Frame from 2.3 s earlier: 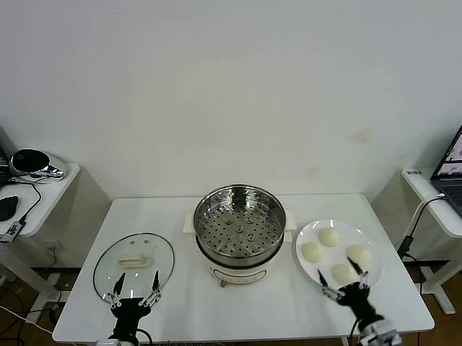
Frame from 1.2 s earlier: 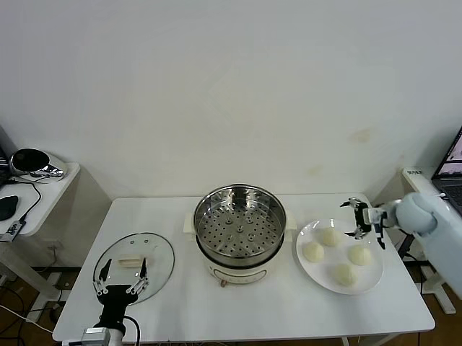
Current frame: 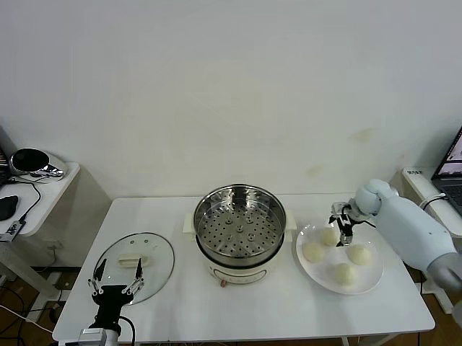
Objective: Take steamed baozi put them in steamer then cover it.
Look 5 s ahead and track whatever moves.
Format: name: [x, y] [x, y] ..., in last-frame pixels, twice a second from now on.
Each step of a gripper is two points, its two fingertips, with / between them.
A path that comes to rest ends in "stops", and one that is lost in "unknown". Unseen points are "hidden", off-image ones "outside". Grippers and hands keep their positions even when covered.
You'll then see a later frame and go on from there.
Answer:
white baozi: [330, 236] [329, 236] [330, 234] [303, 207] [276, 179] [243, 202] [240, 206] [237, 209] [235, 209] stops
robot's left gripper: [105, 258]/[139, 258] [105, 258]/[140, 258] [105, 258]/[140, 258] [107, 256]/[141, 256] [101, 256]/[137, 255] [98, 257]/[134, 256] [97, 256]/[132, 255] [97, 256]/[132, 255] [95, 255]/[131, 254] [96, 251]/[132, 250] [92, 251]/[128, 250]
robot's right gripper: [330, 226]/[336, 248] [330, 230]/[334, 246] [332, 225]/[335, 237] [313, 185]/[317, 198] [264, 176]/[272, 189] [238, 200]/[249, 208] [234, 205]/[248, 211] [226, 203]/[246, 209] [231, 186]/[255, 199] [295, 190]/[310, 215] [330, 220]/[341, 247]

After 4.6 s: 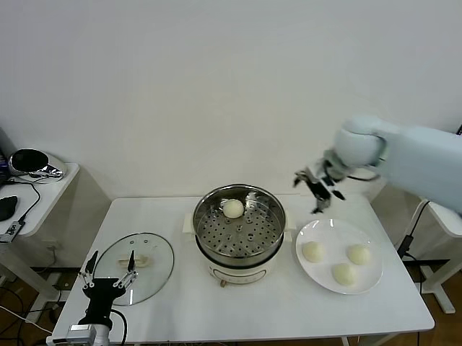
white baozi: [313, 252] [313, 252] [313, 252] [313, 251] [314, 249] [315, 247] [294, 229] [253, 216] [225, 212] [218, 220] [213, 227]
robot's left gripper: [96, 250]/[132, 250] [91, 251]/[127, 250] [86, 253]/[123, 252] [86, 254]/[123, 252] [87, 254]/[124, 253] [89, 253]/[125, 252] [93, 249]/[129, 248] [87, 250]/[124, 249] stops
robot's right gripper: [308, 196]/[321, 222] [332, 224]/[343, 250] [325, 237]/[334, 263] [313, 241]/[321, 265] [310, 245]/[316, 264] [317, 238]/[321, 254] [307, 191]/[311, 210] [248, 192]/[250, 211] [219, 214]/[221, 232] [214, 218]/[215, 236] [221, 203]/[224, 228]

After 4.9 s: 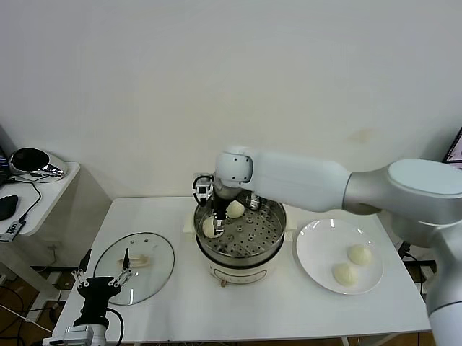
white baozi: [344, 274] [344, 274] [344, 274] [344, 274] [344, 274] [344, 272] [341, 253] [321, 208] [269, 204] [242, 225] [239, 241]
robot's left gripper: [89, 248]/[126, 247] [92, 246]/[129, 246] [93, 249]/[130, 249] [88, 251]/[126, 252] [86, 252]/[124, 252] [87, 252]/[125, 252] [87, 252]/[124, 252] [88, 251]/[126, 251] [83, 249]/[122, 248] stops
robot's right gripper: [216, 207]/[218, 233] [279, 194]/[288, 220] [342, 222]/[354, 250] [352, 254]/[365, 281] [344, 263]/[355, 289] [341, 265]/[348, 285] [342, 251]/[349, 268] [316, 195]/[323, 212] [258, 197]/[271, 214] [229, 224]/[248, 234] [229, 241]/[250, 246]

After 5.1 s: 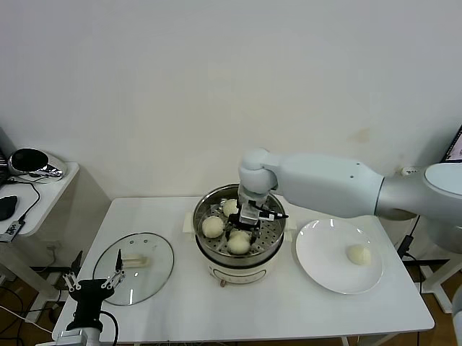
white baozi: [359, 254] [359, 254] [359, 254] [359, 254] [359, 254] [359, 252] [359, 248] [359, 244] [326, 207] [283, 202] [262, 208]
robot's left gripper: [80, 250]/[119, 249] [81, 248]/[120, 247] [85, 248]/[123, 247] [88, 248]/[126, 248] [85, 250]/[123, 250] [86, 250]/[124, 250] [88, 251]/[126, 251] [87, 250]/[125, 250] [91, 247]/[129, 248] [88, 247]/[126, 247] [87, 246]/[125, 246]
robot's right gripper: [228, 243]/[250, 248] [233, 221]/[261, 231] [300, 187]/[316, 211] [354, 211]/[364, 237] [363, 235]/[371, 260] [358, 241]/[365, 265] [356, 245]/[361, 264] [357, 237]/[362, 253] [328, 196]/[333, 214] [276, 191]/[279, 210] [260, 205]/[262, 223]

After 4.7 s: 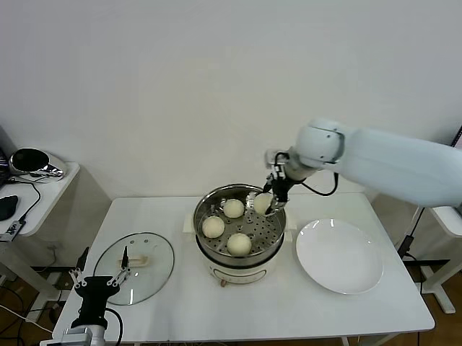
white baozi: [264, 203] [261, 212] [258, 220] stops
robot's left gripper: [87, 246]/[125, 246] [88, 246]/[126, 245] [89, 246]/[127, 246] [86, 246]/[124, 245] [87, 251]/[125, 249] [86, 254]/[118, 263] [116, 252]/[126, 270] [126, 243]/[129, 260] [126, 236]/[128, 253] [130, 236]/[132, 249] [131, 242]/[131, 244]
robot's right gripper: [265, 196]/[267, 215] [259, 209]/[261, 226] [260, 208]/[262, 232] [258, 192]/[255, 218] [256, 164]/[239, 190] [340, 198]/[311, 207] [410, 241]/[375, 240] [439, 260]/[400, 257] [442, 268]/[403, 263] [434, 270]/[396, 266] [430, 270]/[393, 266]

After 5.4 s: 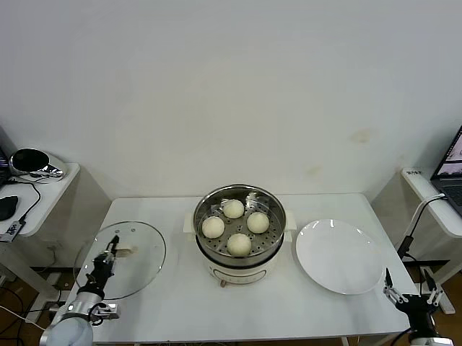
glass lid with cream handle: [120, 260] [120, 234] [162, 220] [208, 216] [232, 218] [239, 220] stops
robot's left gripper: [120, 236]/[121, 237] [102, 207]/[103, 209] [148, 188]/[149, 190] [201, 184]/[202, 186] [229, 186]/[229, 188] [237, 189]/[238, 191] [239, 191]/[239, 193] [238, 192]/[238, 195] [231, 188]/[235, 204] [182, 209]/[209, 228] [131, 268]/[165, 271]
robot's right gripper: [423, 267]/[386, 265] [410, 263]/[374, 262] [403, 260]/[368, 260] [397, 262]/[363, 262] [396, 264]/[362, 264] [394, 264]/[360, 264] [393, 265]/[359, 266] [390, 266]/[357, 266] [389, 266]/[356, 267] [377, 266]/[344, 270] [353, 274]/[322, 281]

